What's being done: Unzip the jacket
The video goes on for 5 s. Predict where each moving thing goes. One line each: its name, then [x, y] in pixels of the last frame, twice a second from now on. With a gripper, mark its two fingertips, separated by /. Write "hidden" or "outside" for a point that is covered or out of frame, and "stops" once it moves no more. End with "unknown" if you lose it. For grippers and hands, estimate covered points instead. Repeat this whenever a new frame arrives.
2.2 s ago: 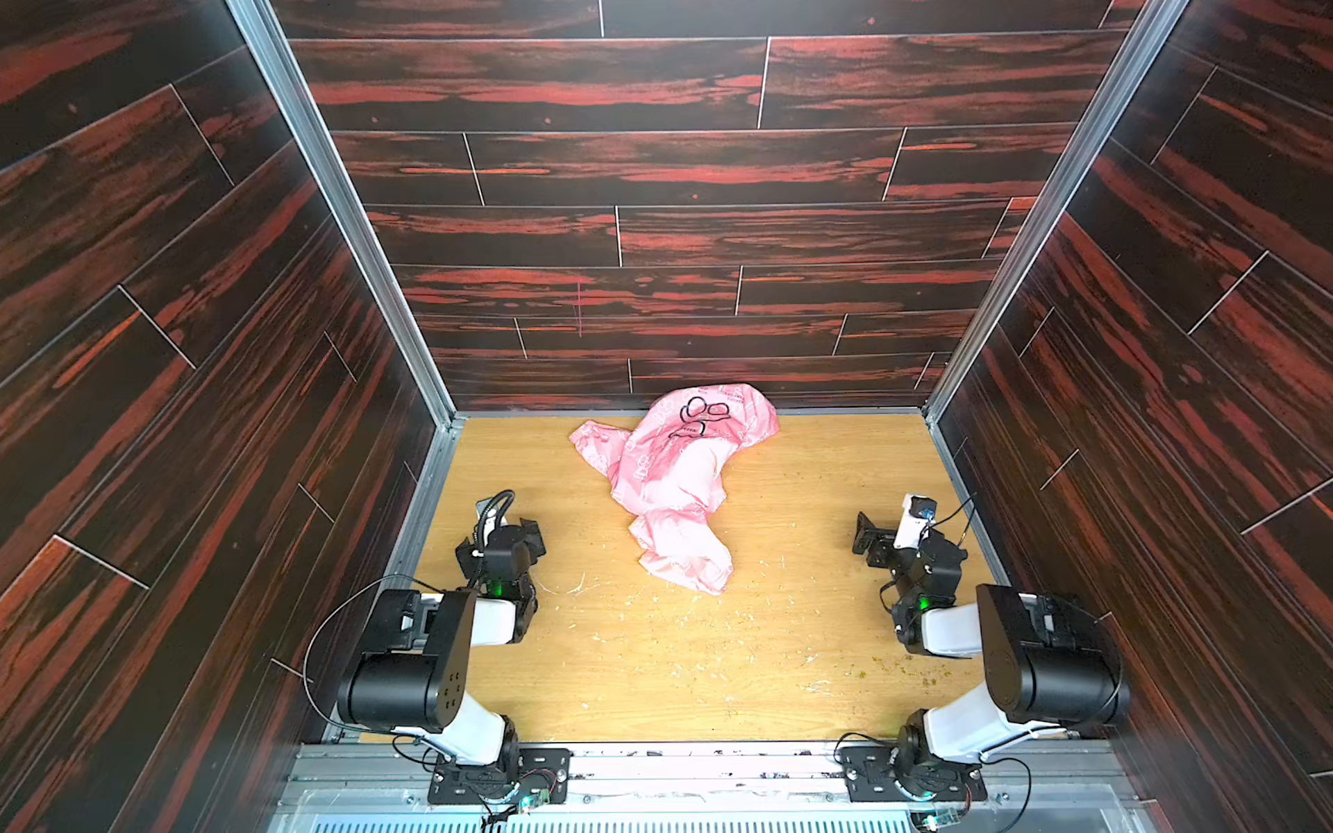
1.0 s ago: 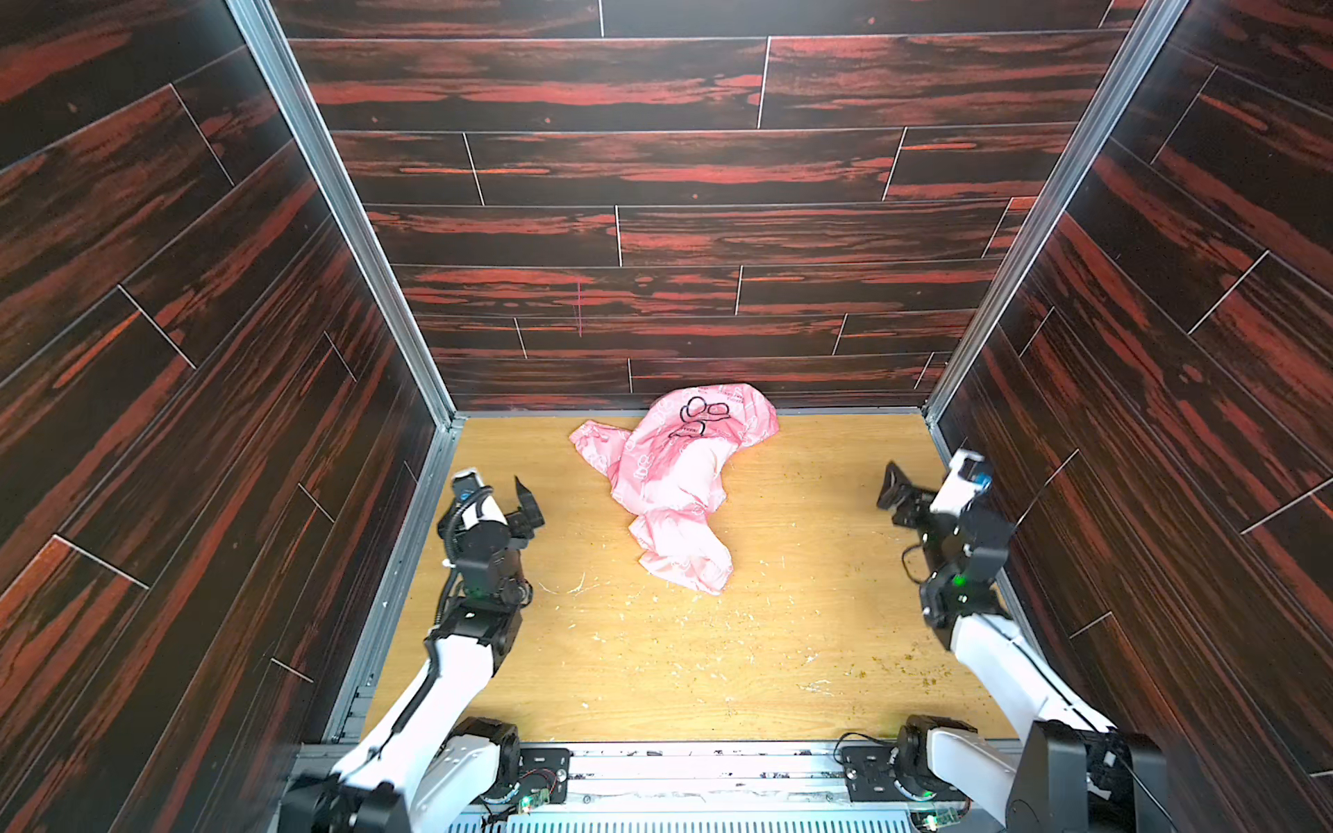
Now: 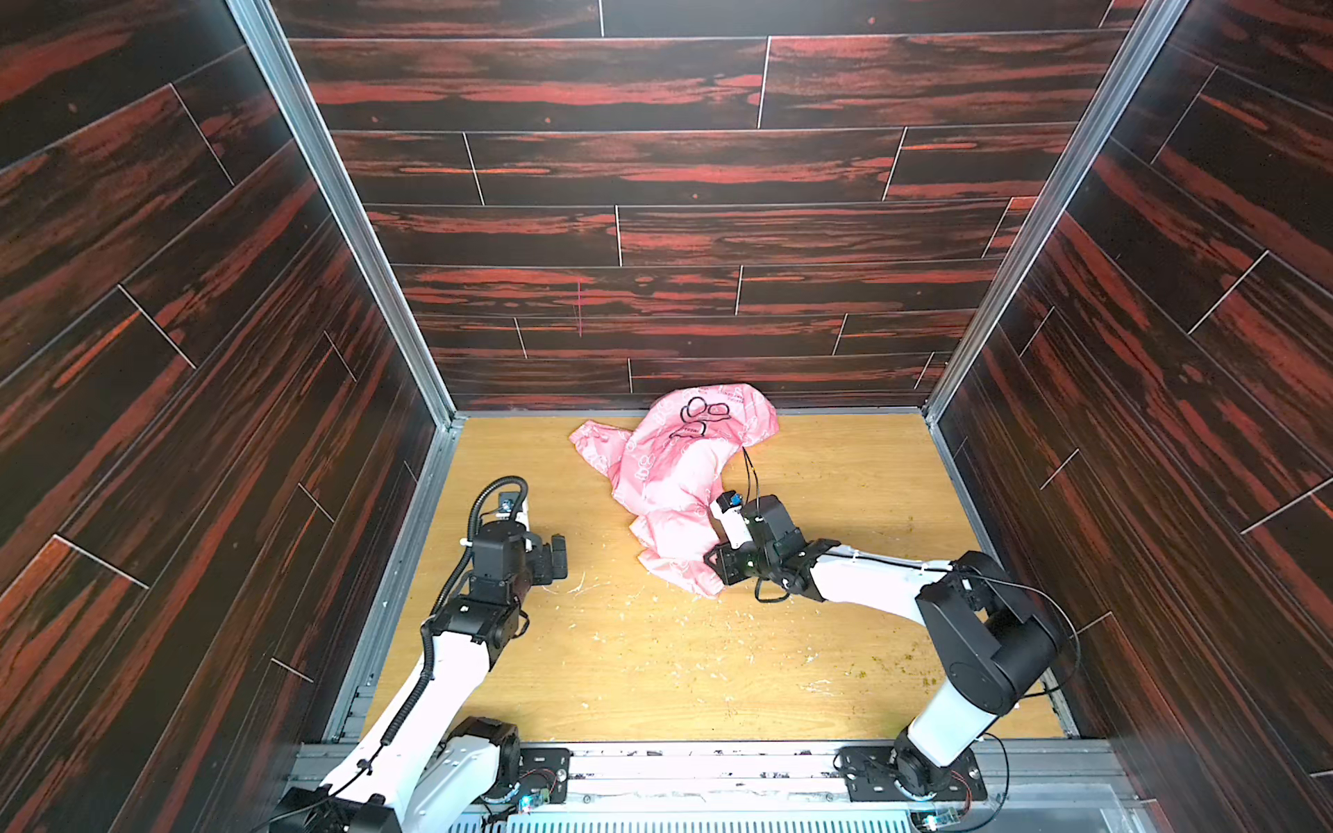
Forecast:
pink hooded jacket: [677, 471] [692, 471] [717, 505] [742, 539] [761, 569] [756, 579] [749, 589] [739, 592] [726, 589] [714, 589] [709, 576]
robot's left gripper: [502, 541]/[557, 539] [547, 519]/[599, 535] [637, 517]/[676, 547] [633, 525]/[676, 565] [658, 552]/[689, 584] [685, 567]/[685, 567] [671, 567]/[671, 567] [663, 552]/[663, 552] [644, 541]/[644, 541] [631, 540]/[632, 540] [611, 534]/[611, 534]
robot's right gripper: [704, 560]/[714, 556] [730, 494]/[731, 494] [769, 459]/[770, 458] [764, 464]/[765, 464] [756, 457]/[756, 457] [769, 416]/[793, 416] [794, 481]/[832, 487] [760, 615]/[806, 609] [743, 607]/[777, 607] [727, 615]/[746, 613] [739, 610]/[739, 610]

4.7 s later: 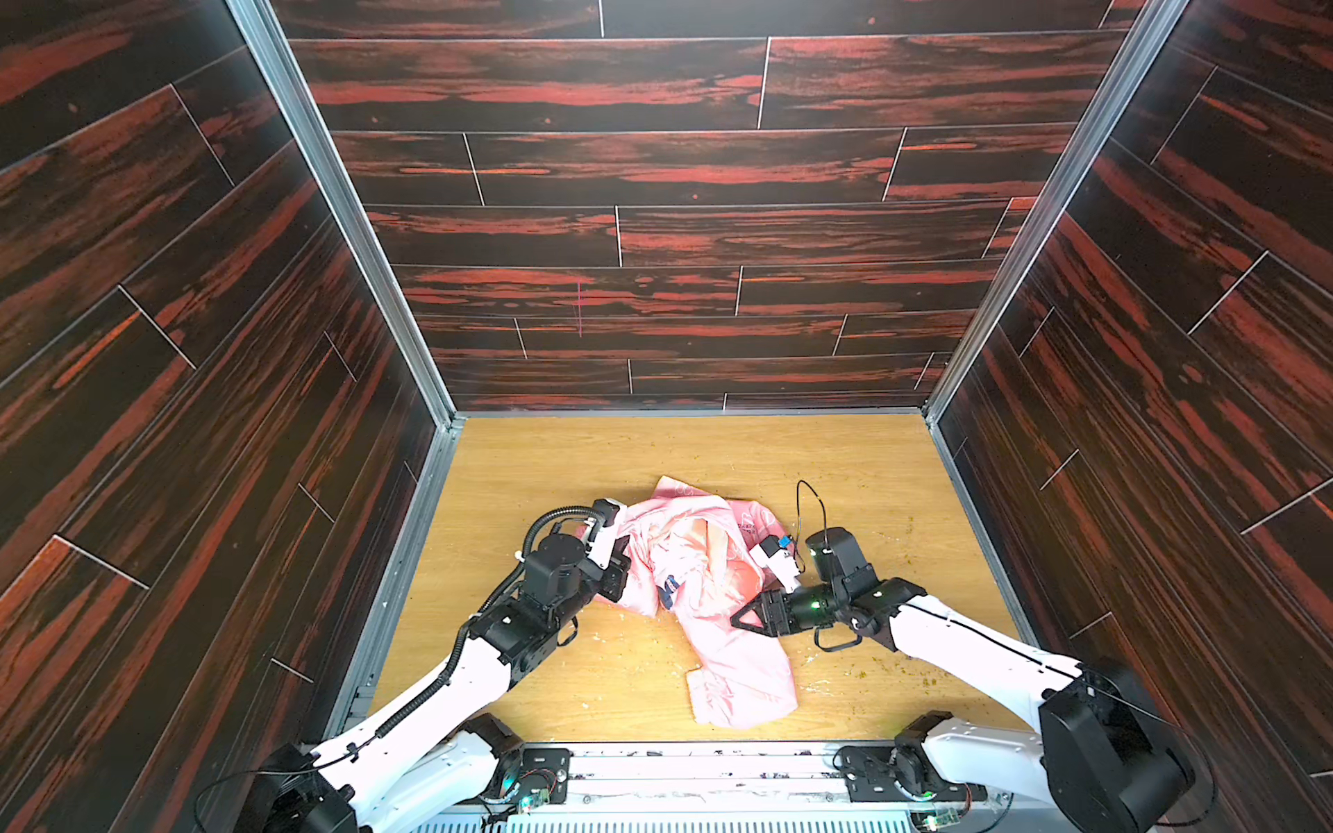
pink hooded jacket: [710, 589] [708, 566] [719, 570] [729, 574] [737, 577] [737, 577] [737, 577] [737, 577] [738, 576] stops
robot's left gripper: [627, 537]/[627, 537] [597, 521]/[597, 521] [567, 469]/[568, 469] [598, 447]/[598, 447] [595, 508]/[626, 535] [546, 473]/[598, 489] [590, 563]/[632, 568] [611, 605]/[656, 607] [646, 633]/[685, 630] [672, 626]/[672, 626] [616, 566]/[641, 564]
robot's right gripper: [731, 623]/[743, 621] [754, 555]/[754, 555] [861, 469]/[862, 469] [901, 427]/[901, 427] [834, 501]/[856, 498] [813, 527]/[853, 532] [802, 607]/[842, 622] [823, 599]/[872, 612] [825, 604]/[831, 606] [841, 583]/[842, 583] [787, 519]/[818, 530]

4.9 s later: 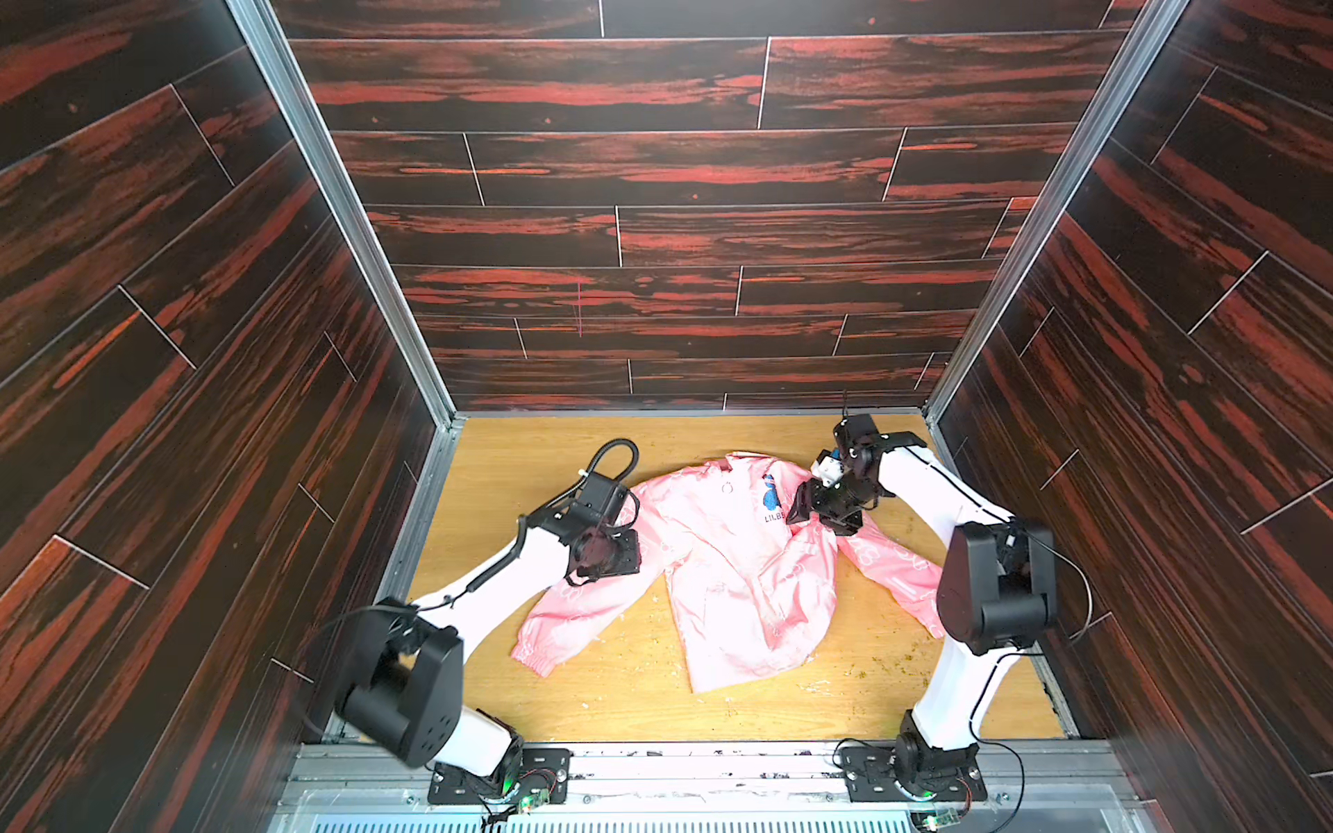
pink hooded jacket: [737, 564] [744, 569] [744, 573] [740, 567] [727, 564] [711, 580] [702, 596] [702, 596] [690, 627] stops
robot's left gripper: [621, 564]/[642, 562] [632, 624]/[662, 627] [662, 666]/[690, 670] [696, 648]/[696, 648] [631, 595]/[631, 595] [606, 604]/[615, 604] [551, 551]/[610, 545] [609, 507]/[639, 504] [629, 522]/[630, 522] [605, 480]/[639, 479] [605, 483]/[639, 484]
robot's right gripper: [788, 521]/[816, 532] [812, 563]/[846, 574] [811, 612]/[852, 628] [817, 598]/[818, 599] [802, 584]/[803, 584] [808, 605]/[831, 619] [788, 485]/[823, 500] [747, 455]/[765, 460] [747, 567]/[750, 567] [732, 449]/[760, 451] [711, 525]/[731, 519]

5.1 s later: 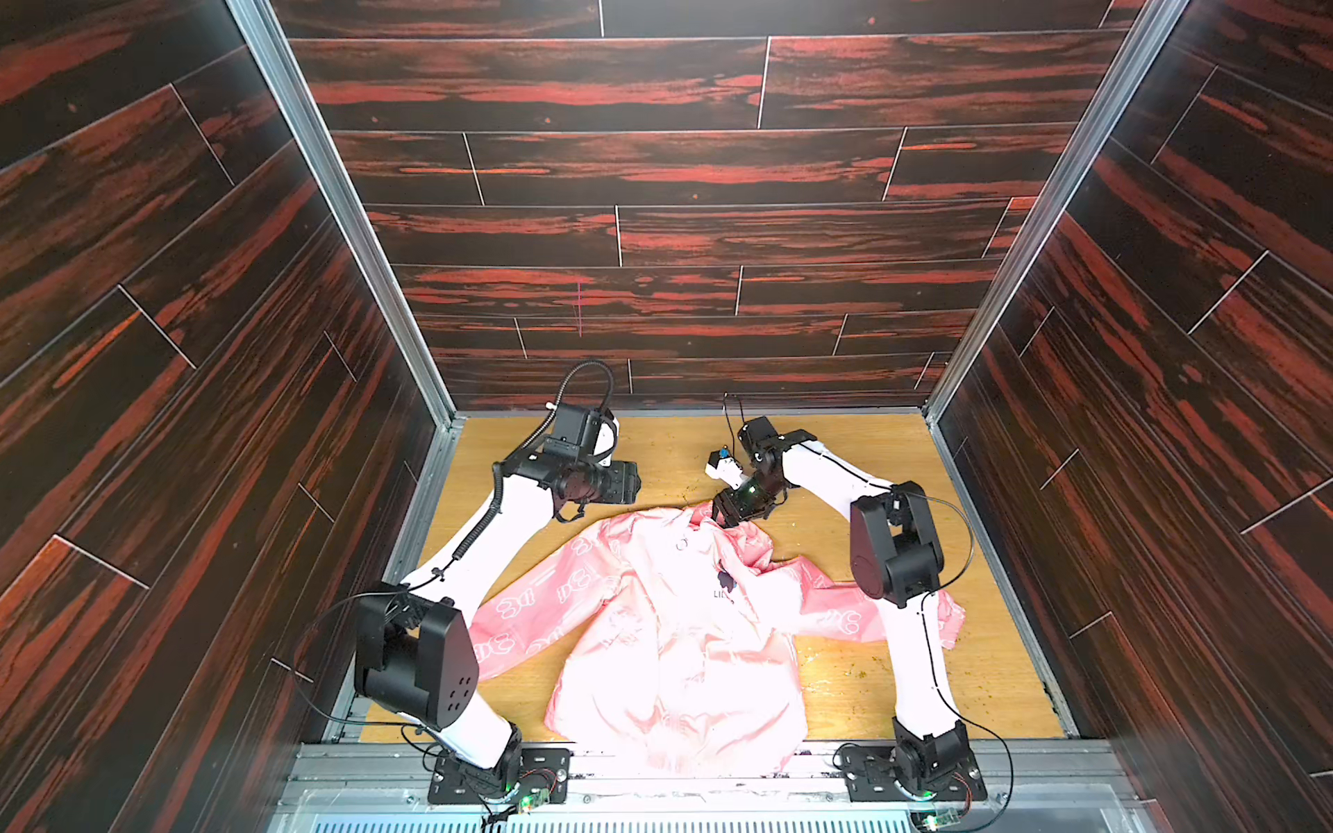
pink hooded jacket: [687, 635] [687, 635] [687, 635] [687, 635] [682, 643] [674, 649] [659, 576] [652, 544] [652, 548] [678, 563] [695, 574]
robot's left gripper: [605, 484]/[639, 485] [602, 486]/[634, 487] [566, 473]/[607, 472] [634, 474]/[678, 475] [687, 527]/[722, 538] [677, 548]/[677, 548] [655, 449]/[656, 449] [617, 433]/[666, 436] [600, 505]/[626, 503] [619, 612]/[620, 612] [590, 583]/[630, 580]
robot's right gripper: [712, 527]/[732, 521] [696, 516]/[696, 516] [703, 450]/[709, 447] [785, 495]/[817, 501] [832, 479]/[868, 490] [833, 491]/[864, 501] [836, 484]/[858, 491] [798, 471]/[826, 482] [797, 533]/[828, 541] [907, 562]/[907, 562] [893, 525]/[934, 547]

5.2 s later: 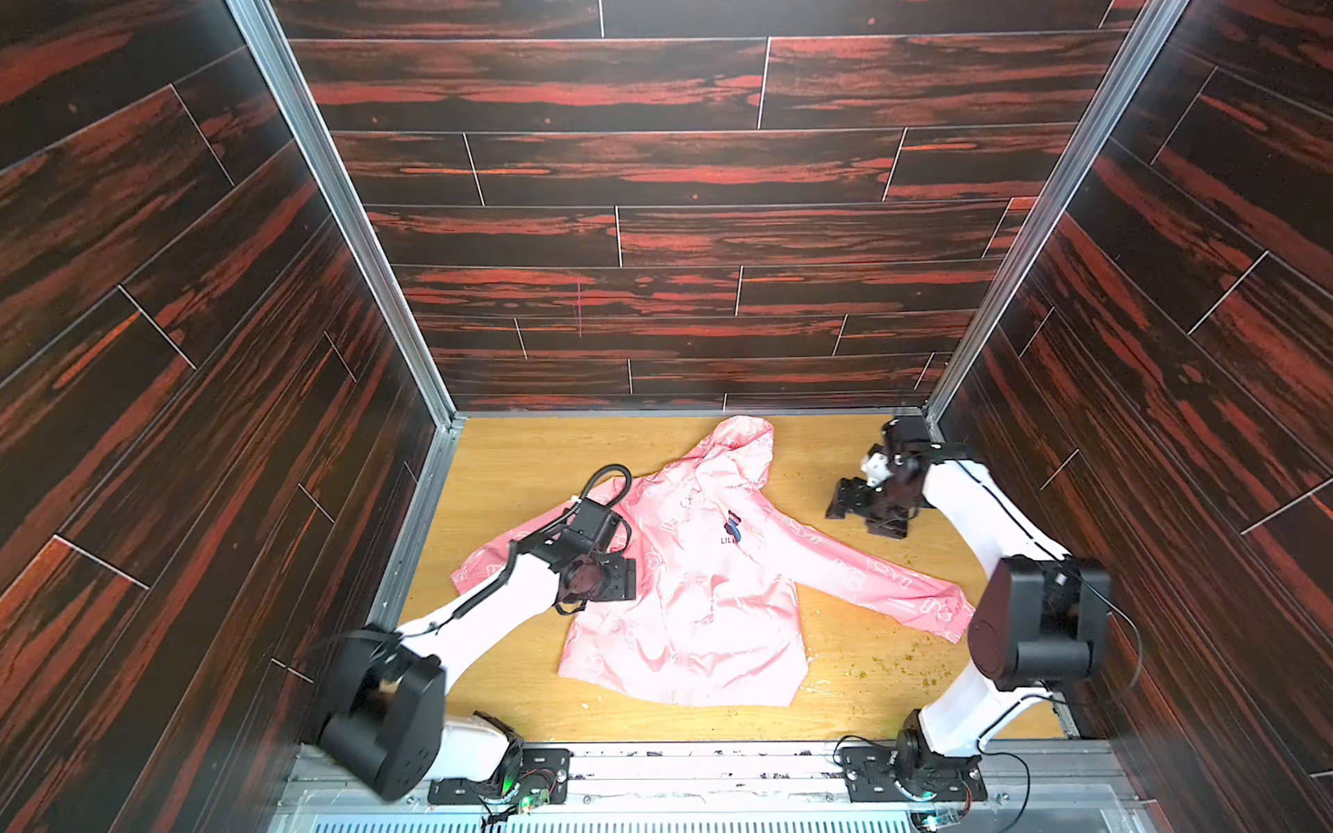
robot's left gripper: [593, 586]/[634, 585] [592, 640]/[593, 640] [541, 601]/[591, 585] [513, 579]/[538, 564] [516, 590]/[554, 566] [515, 581]/[541, 555] [515, 551]/[515, 551] [463, 557]/[463, 556] [507, 495]/[536, 469] [614, 480]/[654, 471] [643, 500]/[675, 499]
robot's right gripper: [830, 515]/[869, 529] [873, 575]/[873, 576] [855, 499]/[892, 516] [833, 560]/[853, 566] [818, 553]/[862, 566] [827, 599]/[866, 605] [868, 597]/[869, 597] [880, 579]/[904, 583] [804, 431]/[837, 446] [768, 425]/[796, 440] [780, 453]/[780, 453]

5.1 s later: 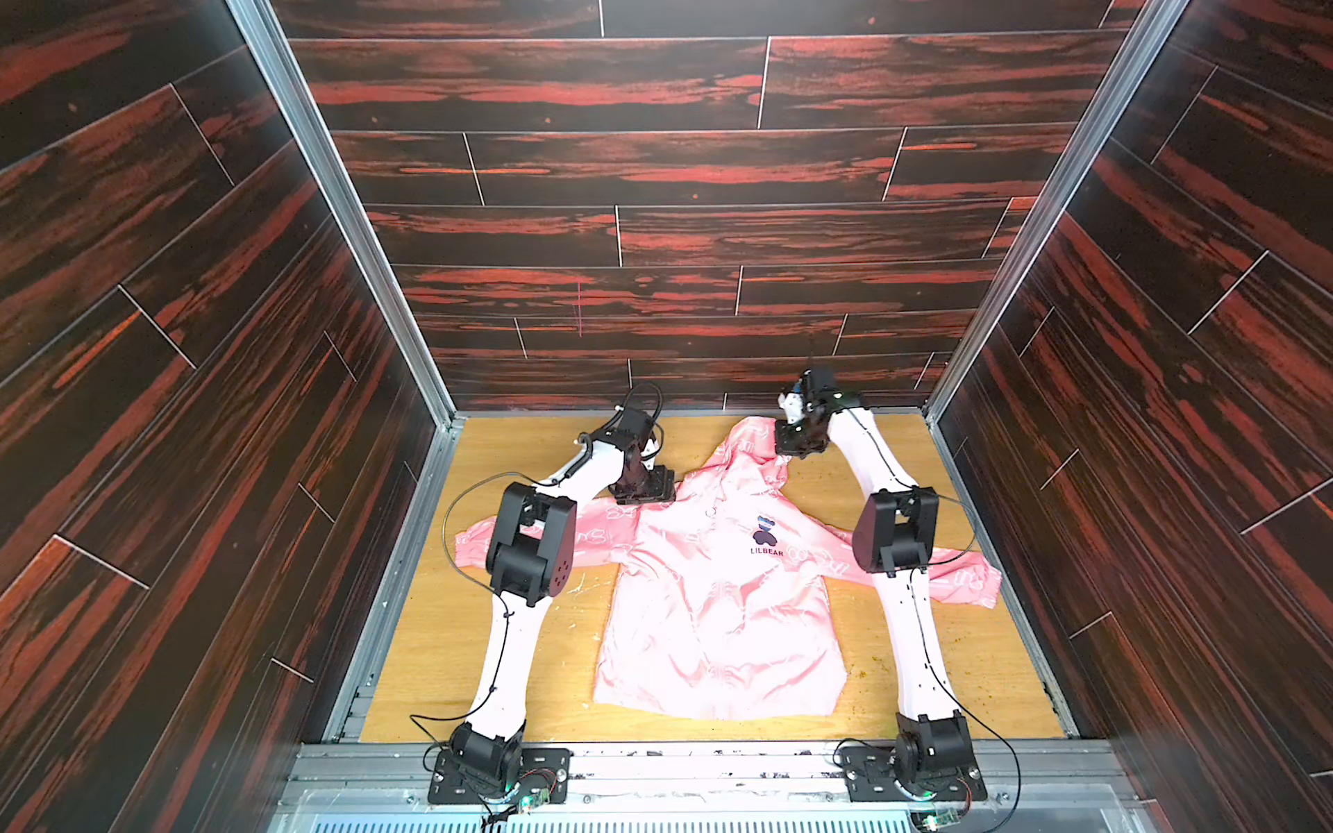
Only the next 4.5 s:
robot's left gripper: [643, 501]/[674, 499] [634, 502]/[663, 498] [622, 494]/[653, 490] [620, 476]/[661, 473] [656, 480]/[683, 483] [654, 486]/[682, 500] [649, 490]/[668, 499] stops
robot's right gripper: [778, 450]/[778, 450] [740, 388]/[740, 388] [717, 366]/[747, 343] [766, 438]/[797, 435] [743, 486]/[758, 487] [706, 508]/[725, 511] [684, 507]/[698, 507] [692, 512]/[706, 511] [696, 521]/[707, 520] [706, 519]/[708, 519]

